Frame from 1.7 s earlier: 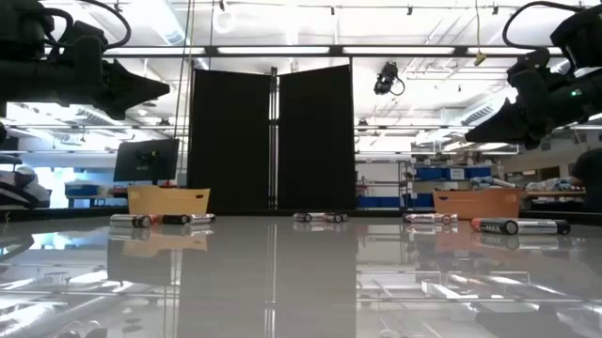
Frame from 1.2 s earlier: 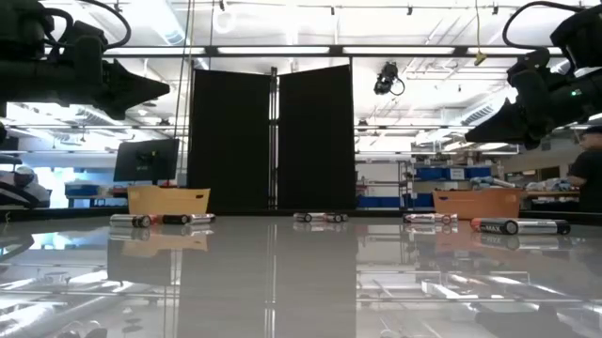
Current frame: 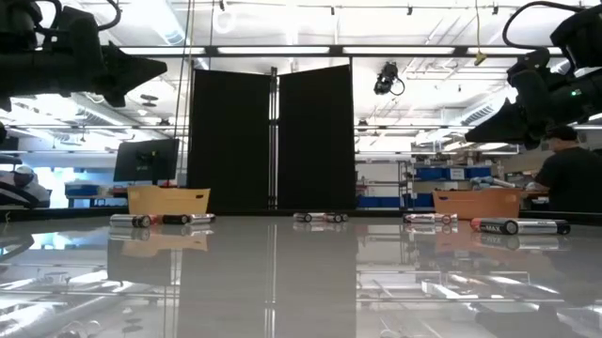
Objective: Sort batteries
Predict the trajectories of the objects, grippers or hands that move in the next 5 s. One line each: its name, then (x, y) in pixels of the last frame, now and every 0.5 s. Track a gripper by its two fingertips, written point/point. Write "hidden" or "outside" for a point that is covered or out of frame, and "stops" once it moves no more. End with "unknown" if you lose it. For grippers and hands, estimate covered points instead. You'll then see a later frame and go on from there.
small dark-tipped battery: (126, 221) (126, 221) (126, 221) (126, 221) (126, 221) (126, 221) (126, 221) (126, 221) (123, 221) (138, 187) (166, 164)
silver battery: (132, 221) (132, 221) (132, 221) (132, 221) (132, 221) (132, 221) (132, 221) (132, 221) (136, 221) (146, 220) (161, 219)
black and copper battery: (488, 224) (488, 224) (488, 224) (488, 224) (488, 224) (488, 224) (488, 224) (488, 224) (484, 224) (475, 224) (464, 223)
robot's left gripper: (170, 75)/(170, 74) (191, 82)/(191, 82) (201, 106)/(201, 106) (150, 159)/(152, 158) (147, 197)/(165, 193) (140, 214)/(160, 213) (143, 220)/(162, 220) (131, 230)/(148, 230) (127, 230)/(131, 231) (137, 194)/(140, 195) (179, 164)/(182, 164)

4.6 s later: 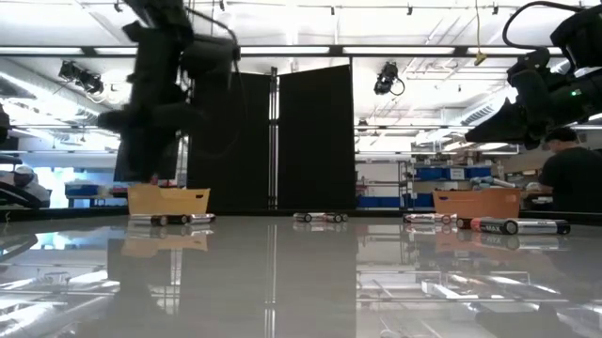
small dark-tipped battery: (142, 178) (172, 161) (172, 191) hidden hidden hidden hidden hidden hidden hidden hidden
silver battery: (149, 220) (165, 219) stops
black and copper battery: (473, 223) (462, 223) (446, 221) (432, 220) (419, 220) (413, 220) stops
robot's left gripper: (149, 183)/(153, 183) (175, 166)/(178, 166) (175, 203)/(178, 204) (172, 204)/(178, 205) (212, 152)/(216, 152) (281, 97)/(281, 96) (277, 82)/(277, 81) (290, 89)/(290, 89) (288, 111)/(288, 111) (286, 116)/(286, 116) (286, 119)/(286, 118)
robot's right gripper: (466, 138)/(467, 139) (466, 138)/(467, 139) (466, 138)/(467, 139) (466, 138)/(467, 139) (466, 138)/(467, 139) (466, 136)/(466, 137) (456, 93)/(457, 94) (441, 80)/(441, 80) (407, 98)/(408, 99) (406, 164)/(404, 163) (417, 211)/(409, 207)

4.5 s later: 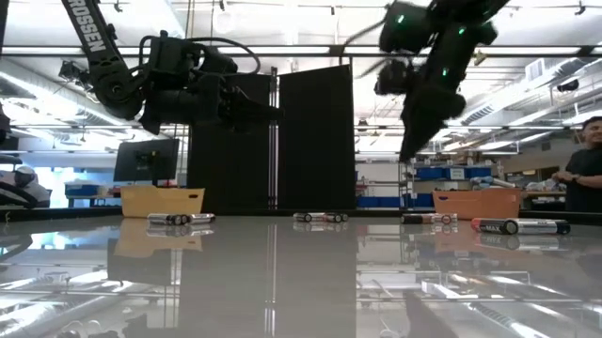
black and copper battery: (412, 220) (413, 220) (415, 220) (417, 220) (408, 192) hidden hidden hidden hidden hidden hidden
robot's left gripper: (286, 116)/(286, 116) (286, 119)/(286, 118) (286, 124)/(285, 124) (286, 124)/(286, 124) (286, 125)/(286, 125) (286, 125)/(286, 125) (286, 124)/(286, 124) (286, 125)/(286, 124) (286, 126)/(286, 126) (297, 152)/(297, 151) (312, 187)/(315, 186)
robot's right gripper: (406, 164)/(404, 163) (417, 211)/(409, 207) (415, 225)/(408, 221) (415, 224)/(413, 223) (417, 160)/(415, 160) (576, 109)/(577, 111) outside outside outside outside outside

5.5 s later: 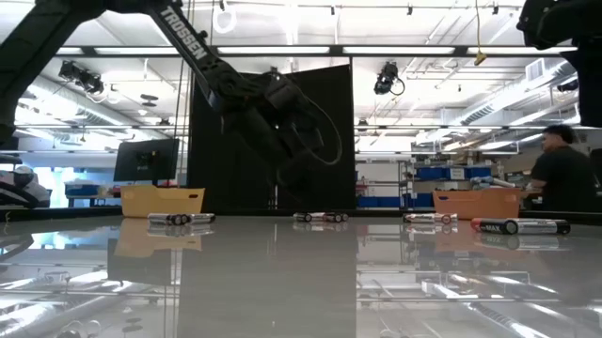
silver battery: (313, 216) (313, 216) (313, 216) (313, 213) (313, 209) (318, 187) (322, 131) (320, 76) (333, 40) (344, 16) (349, 12)
robot's left gripper: (317, 208)/(322, 209) (314, 210)/(319, 212) (314, 215)/(319, 216) (315, 216)/(319, 217) (313, 217)/(314, 218) (314, 183)/(315, 184) (327, 133)/(327, 131) (313, 84)/(311, 81) (327, 36)/(325, 32) (344, 24)/(342, 20) (353, 16)/(351, 13)
robot's right gripper: (593, 126)/(600, 126) (591, 126)/(600, 126) (591, 126)/(600, 126) (587, 126)/(596, 126) (587, 126)/(596, 126) (571, 124)/(578, 125) (446, 122)/(447, 122) (363, 68)/(364, 69) (347, 10)/(352, 22) outside/(352, 12) outside/(349, 5)

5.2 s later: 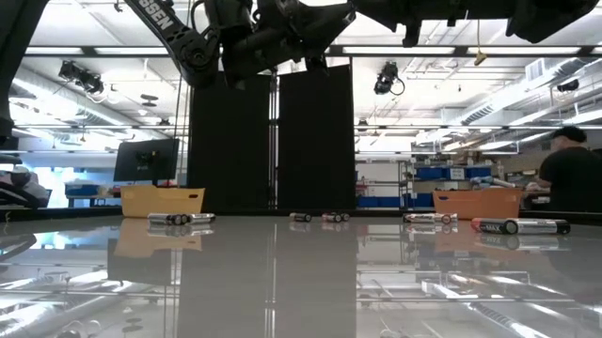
silver battery: (351, 10) (353, 1) (393, 73) (432, 145) (459, 195) hidden hidden hidden hidden hidden hidden
robot's left gripper: (353, 17)/(351, 13) (358, 43)/(356, 35) (349, 84)/(348, 79) (328, 81)/(327, 78) (304, 75)/(304, 72) (303, 79)/(302, 76) (303, 80)/(302, 77) (302, 87)/(301, 84) (301, 95)/(300, 92) (300, 104)/(299, 101) (298, 111)/(297, 109)
robot's right gripper: outside/(349, 4) outside (401, 73)/(404, 73) (440, 157)/(444, 156) (460, 199)/(463, 197) (464, 208)/(470, 205) (460, 178)/(466, 175) (435, 169)/(436, 168) (434, 167)/(433, 167) (365, 178)/(375, 181) (399, 175)/(400, 173)

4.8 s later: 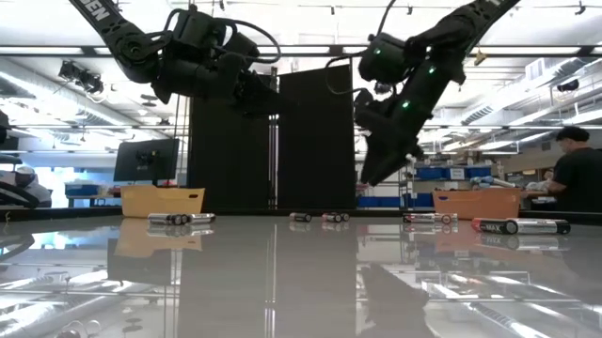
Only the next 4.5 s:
robot's right gripper: (365, 180)/(374, 182) (432, 193)/(425, 189) (433, 207)/(421, 202) (430, 207)/(418, 202) (430, 207)/(417, 202) (429, 202)/(416, 197) (427, 186)/(413, 185) (430, 202)/(415, 200) (431, 212)/(416, 210) (427, 213)/(413, 210)

